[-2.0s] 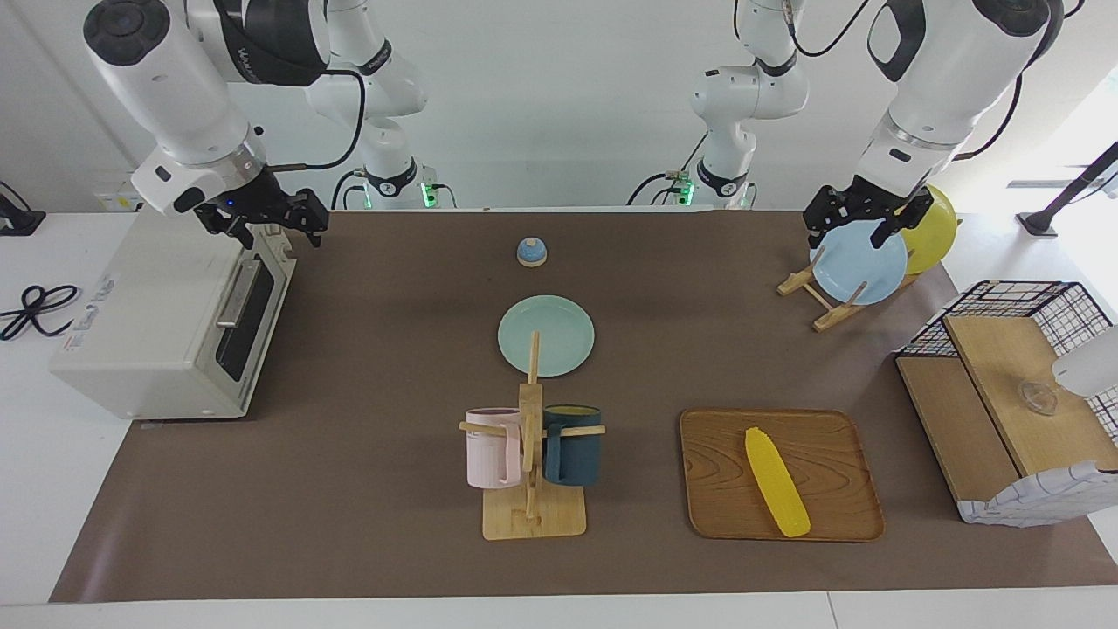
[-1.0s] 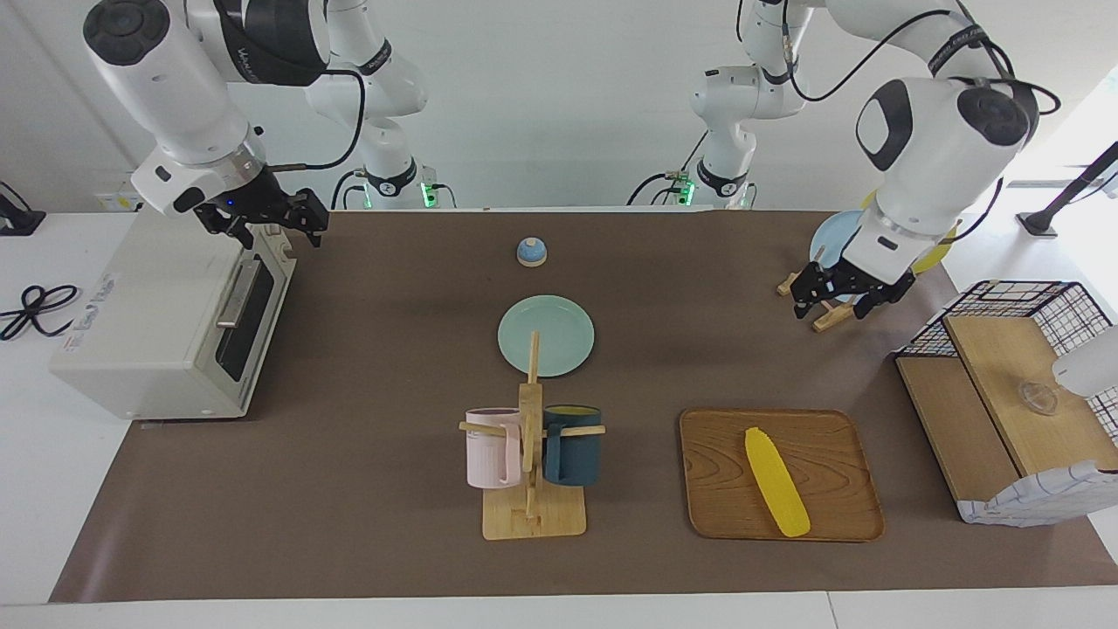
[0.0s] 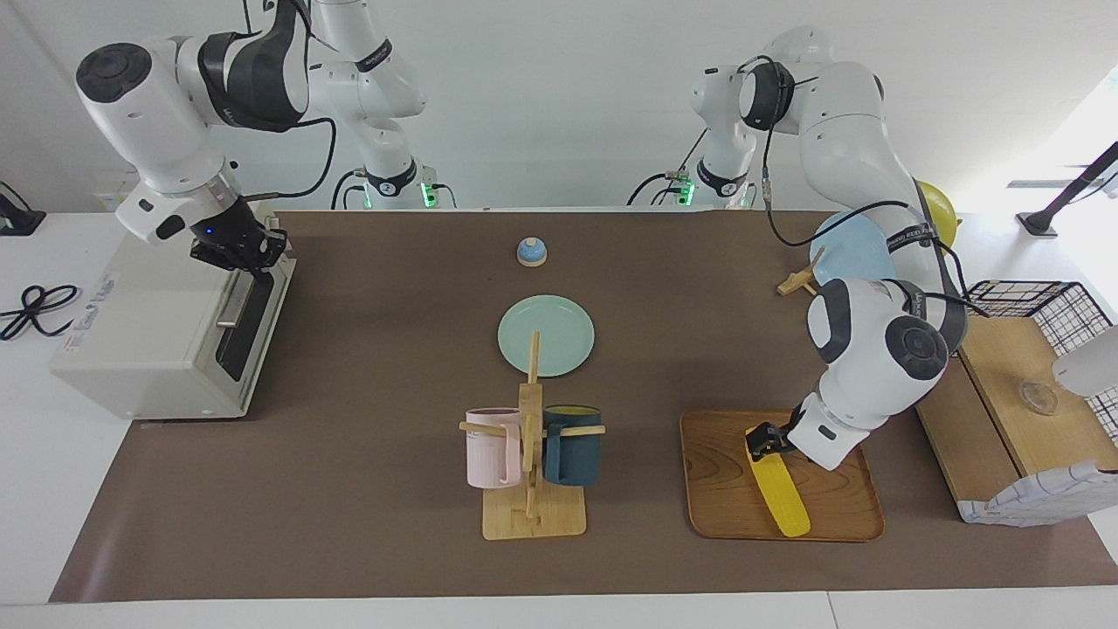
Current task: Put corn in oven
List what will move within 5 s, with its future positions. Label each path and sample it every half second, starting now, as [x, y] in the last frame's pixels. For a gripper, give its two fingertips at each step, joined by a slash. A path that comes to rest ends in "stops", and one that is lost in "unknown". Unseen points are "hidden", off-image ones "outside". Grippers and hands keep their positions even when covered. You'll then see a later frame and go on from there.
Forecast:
yellow corn cob: [776, 480] [776, 480] [782, 480] [786, 466] [720, 365] [621, 313] [553, 312] [542, 324] [543, 330] stops
oven door with glass window: [246, 323] [246, 323] [246, 323] [248, 325] [261, 330] [280, 338] [298, 343] stops
robot's left gripper: [760, 459]/[811, 458] [758, 483]/[807, 480] [770, 491]/[801, 489] [774, 476]/[804, 474] [730, 374]/[762, 372] [586, 315]/[615, 312] [527, 309]/[553, 309] [523, 329]/[549, 330] [526, 331]/[553, 333] [522, 328]/[567, 331] [581, 313]/[629, 314]
robot's right gripper: [261, 280]/[265, 280] [250, 282]/[251, 281] [245, 282]/[246, 282] [255, 283]/[255, 283] [292, 293]/[292, 293] [327, 320]/[328, 320] [359, 340]/[359, 340] [369, 338]/[369, 338] [359, 335]/[388, 332] [370, 329]/[420, 322] [378, 316]/[429, 310]

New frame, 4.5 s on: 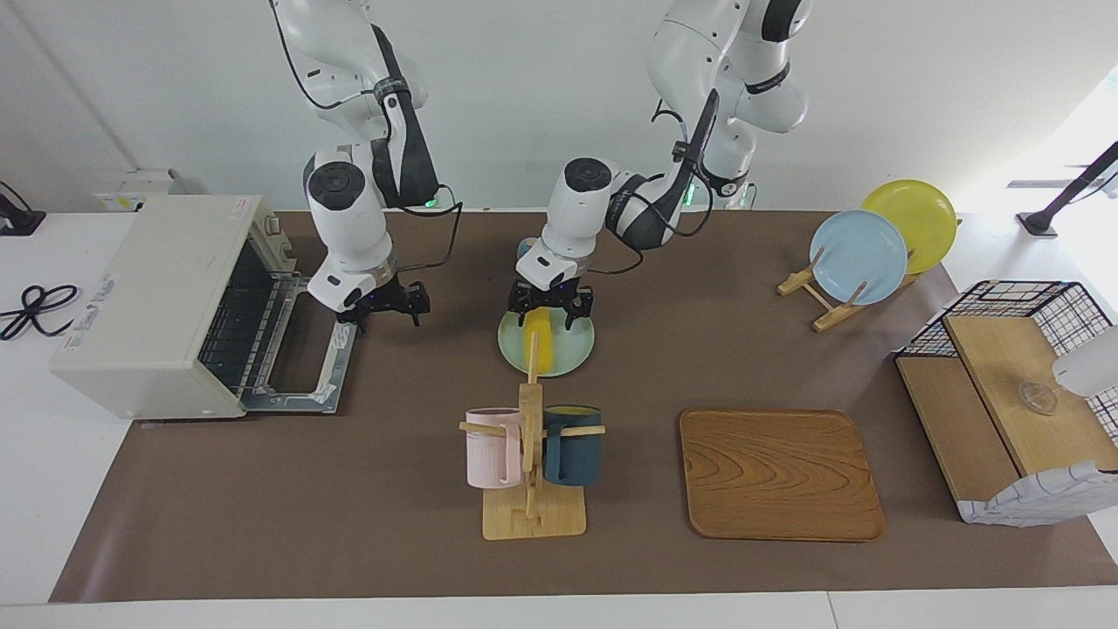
yellow corn cob: [540, 334] [546, 334] [547, 334] [547, 334] [547, 334] [547, 334] [540, 332] [523, 335] [454, 330] [373, 319] [303, 304]
pale green plate: [545, 335] [545, 335] [545, 335] [545, 335] [545, 335] [545, 335] [540, 334] [526, 335] [456, 331] [373, 320] [301, 304]
robot's left gripper: [522, 328]/[567, 331] [580, 313]/[628, 314] [692, 304]/[743, 301] [798, 266]/[853, 264] [812, 245]/[868, 243] [809, 245]/[864, 242] [818, 233]/[876, 231] stops
robot's right gripper: [370, 329]/[420, 322] [378, 316]/[429, 310] [448, 293]/[501, 289] [555, 283]/[604, 285] [580, 328]/[615, 328] [578, 333]/[601, 331] [581, 330]/[584, 329] [567, 329]/[568, 329] [505, 332]/[506, 332] [428, 311]/[430, 311] [354, 299]/[355, 299]

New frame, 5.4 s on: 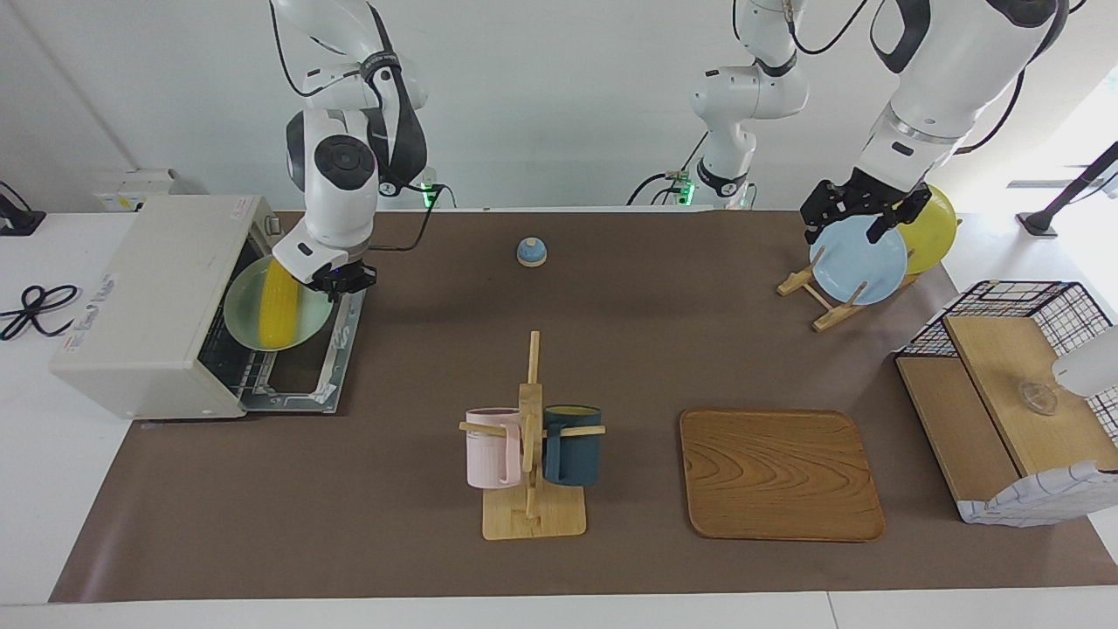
yellow corn cob: [278, 302] [241, 312] [250, 312] [254, 314] [255, 313] [255, 313] [255, 313] [255, 313] [255, 313] [252, 312] [243, 309]
pale green plate: [278, 304] [246, 312] [253, 312] [255, 314] [255, 314] [255, 314] [255, 314] [255, 314] [255, 314] [253, 313] [246, 311]
robot's right gripper: [331, 299]/[332, 299] [296, 306]/[298, 306] [291, 307]/[302, 307] [285, 307]/[297, 307] [299, 302]/[308, 302] [390, 307]/[391, 307] [392, 318]/[393, 318] [378, 314]/[379, 314] [367, 312]/[368, 312] [364, 312]/[364, 312] [352, 303]/[352, 303]

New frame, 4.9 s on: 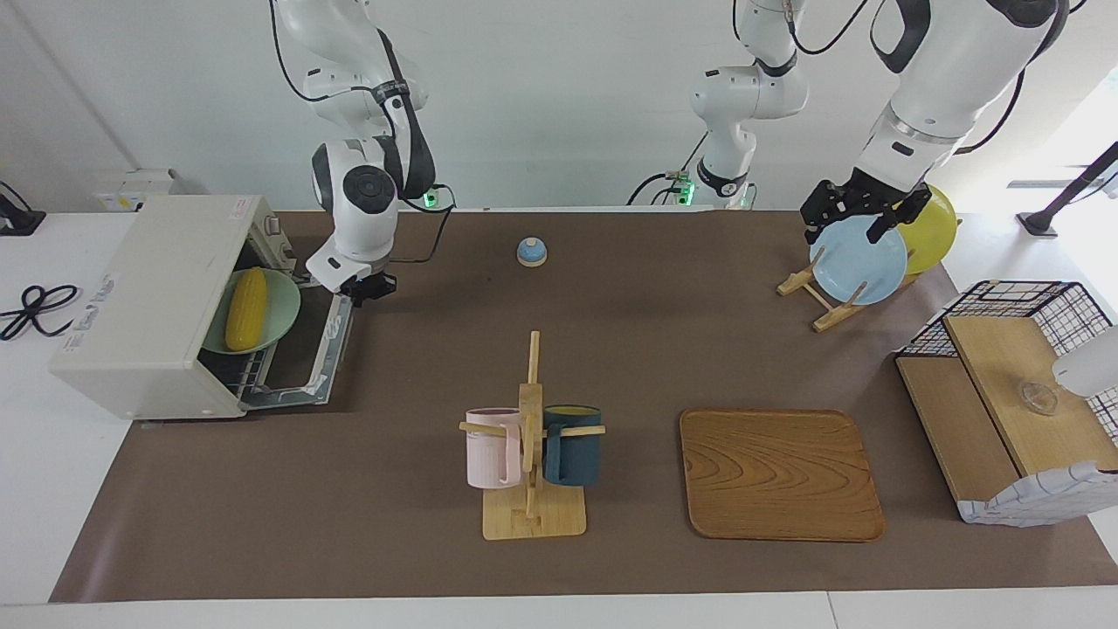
oven door with glass window: [299, 341] [287, 335] [255, 327] [247, 323] stops
robot's right gripper: [356, 305]/[357, 305] [330, 289]/[330, 289] [254, 270]/[255, 270] [243, 270]/[243, 270] [268, 268]/[271, 267] [281, 262]/[290, 261] [284, 263]/[295, 262] [261, 249]/[313, 241] [256, 239]/[318, 232] stops

